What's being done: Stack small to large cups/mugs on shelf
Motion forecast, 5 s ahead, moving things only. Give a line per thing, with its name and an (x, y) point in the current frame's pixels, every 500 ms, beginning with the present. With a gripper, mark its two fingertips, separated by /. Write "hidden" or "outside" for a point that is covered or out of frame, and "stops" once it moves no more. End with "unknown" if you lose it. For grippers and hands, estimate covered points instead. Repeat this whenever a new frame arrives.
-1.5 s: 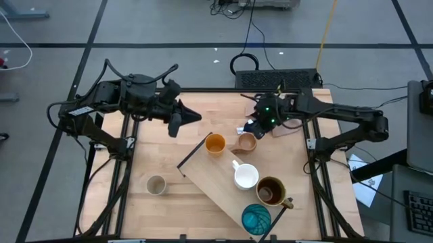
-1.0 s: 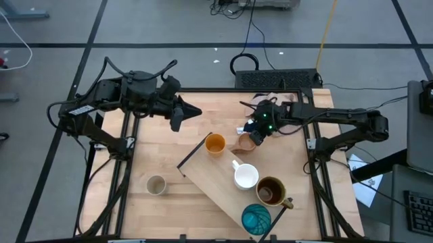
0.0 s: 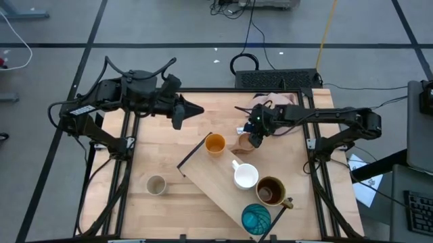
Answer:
wooden cup with handle: (245, 143) (245, 143) (245, 143) (244, 145) (244, 145) (245, 145) (246, 138) (251, 128) (259, 126) (263, 134) (262, 141)
robot's left gripper: (203, 109)/(204, 110) (204, 109)/(204, 110) (204, 109)/(204, 110) (204, 109)/(204, 110) (204, 109)/(204, 110) (204, 110)/(204, 111) (204, 110)/(204, 111) (204, 110)/(204, 112) (204, 113)/(205, 114) (224, 121)/(226, 128) (237, 126)/(238, 133)
robot's right gripper: (249, 138)/(254, 132) (250, 141)/(255, 135) (251, 139)/(253, 136) (251, 137)/(252, 137) (248, 139)/(253, 134) (248, 141)/(249, 139) (250, 134)/(250, 133) (256, 119)/(256, 119) (264, 116)/(265, 116) (265, 127)/(265, 126) (265, 138)/(265, 138)

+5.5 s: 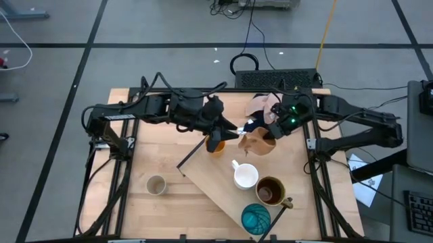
wooden cup with handle: (259, 141) (254, 139) (253, 141) (252, 142) (252, 143) (252, 145) (250, 148) (244, 149) (234, 145) (227, 167) (222, 190)
robot's left gripper: (237, 130)/(238, 137) (239, 135)/(241, 143) (240, 135)/(242, 143) (241, 136)/(242, 142) (241, 137)/(242, 142) (241, 140)/(242, 144) (240, 142)/(241, 145) (234, 137)/(235, 142) (220, 139)/(223, 144) (211, 166)/(214, 171) (207, 194)/(209, 200)
robot's right gripper: (264, 138)/(264, 137) (258, 135)/(258, 135) (257, 137)/(257, 137) (255, 139)/(256, 139) (257, 142)/(257, 142) (256, 141)/(257, 141) (255, 137)/(257, 135) (265, 123)/(267, 120) (273, 113)/(276, 109) (279, 102)/(283, 97) (282, 86)/(285, 83)

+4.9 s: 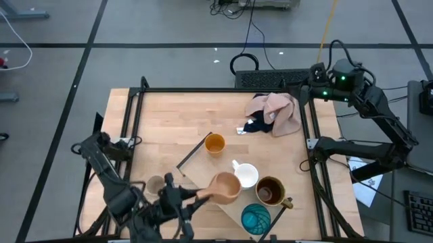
wooden cup with handle: (223, 188) (221, 197) (225, 204) (232, 203) stops
robot's left gripper: (207, 190)/(209, 196) (206, 203)/(209, 209) (211, 211)/(214, 216) (220, 211)/(223, 216) (221, 209)/(224, 214) (222, 208)/(226, 215) (224, 208)/(228, 215) (220, 204)/(225, 211) (213, 199)/(217, 207) (173, 193)/(178, 199) (162, 192)/(166, 199)
robot's right gripper: (282, 88)/(285, 85) (283, 79)/(286, 77) (286, 74)/(288, 72) (288, 74)/(289, 72) (292, 74)/(293, 72) (293, 75)/(293, 73) (293, 75)/(293, 73) (293, 75)/(293, 74) (291, 80)/(291, 78) (295, 93)/(292, 90) (310, 103)/(304, 99)

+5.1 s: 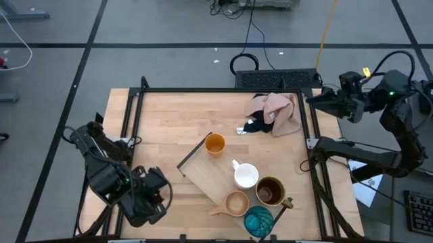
robot's left gripper: (160, 192)/(164, 198) (154, 196)/(158, 203) (156, 194)/(159, 201) (157, 191)/(160, 197) (158, 188)/(161, 193) (162, 188)/(162, 188) (161, 189)/(161, 189) (162, 194)/(162, 194) (165, 192)/(165, 192) (166, 190)/(166, 190) (166, 185)/(166, 185)
robot's right gripper: (311, 105)/(305, 101) (313, 107)/(305, 104) (312, 108)/(304, 105) (312, 109)/(305, 106) (311, 108)/(304, 105) (309, 107)/(302, 104) (308, 105)/(302, 102) (307, 102)/(301, 97) (292, 107)/(289, 103) (298, 100)/(292, 95) (301, 100)/(296, 94)

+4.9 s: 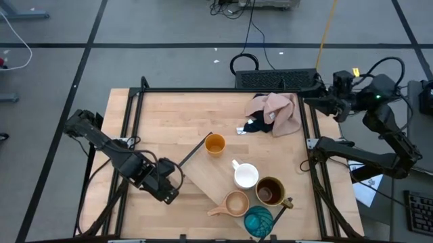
beige cup: hidden (167, 182) (184, 182) (201, 182) (198, 174) (198, 169) hidden hidden hidden hidden hidden
robot's left gripper: (168, 187)/(168, 187) (165, 185)/(165, 185) (167, 189)/(167, 189) (191, 186)/(191, 186) (192, 178)/(192, 178) (197, 175)/(197, 175) (198, 179)/(198, 179) (195, 179)/(195, 179) (192, 178)/(192, 178) (194, 174)/(194, 174) (194, 174)/(194, 174)
robot's right gripper: (302, 99)/(296, 93) (295, 102)/(290, 96) (291, 103)/(287, 98) (291, 103)/(287, 98) (293, 104)/(288, 99) (291, 107)/(287, 103) stops

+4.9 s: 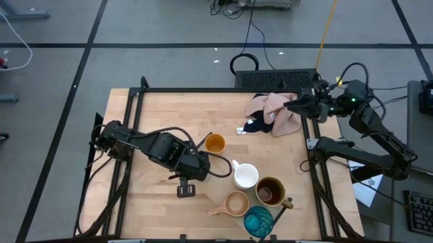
robot's left gripper: (194, 174)/(194, 174) (194, 175)/(194, 176) (194, 176)/(194, 178) (193, 173)/(195, 182) (198, 169)/(200, 180) (196, 152)/(198, 161) (177, 132)/(177, 132) (157, 130)/(157, 130) (137, 117)/(137, 117) (146, 127)/(146, 127) (155, 136)/(155, 137)
robot's right gripper: (287, 108)/(283, 105) (291, 106)/(286, 103) (291, 106)/(286, 103) (291, 106)/(286, 103) (290, 108)/(285, 105) (290, 109)/(285, 104) (290, 108)/(286, 103) (306, 114)/(306, 114) (317, 112)/(317, 112) (309, 116)/(309, 116) (306, 112)/(306, 112)

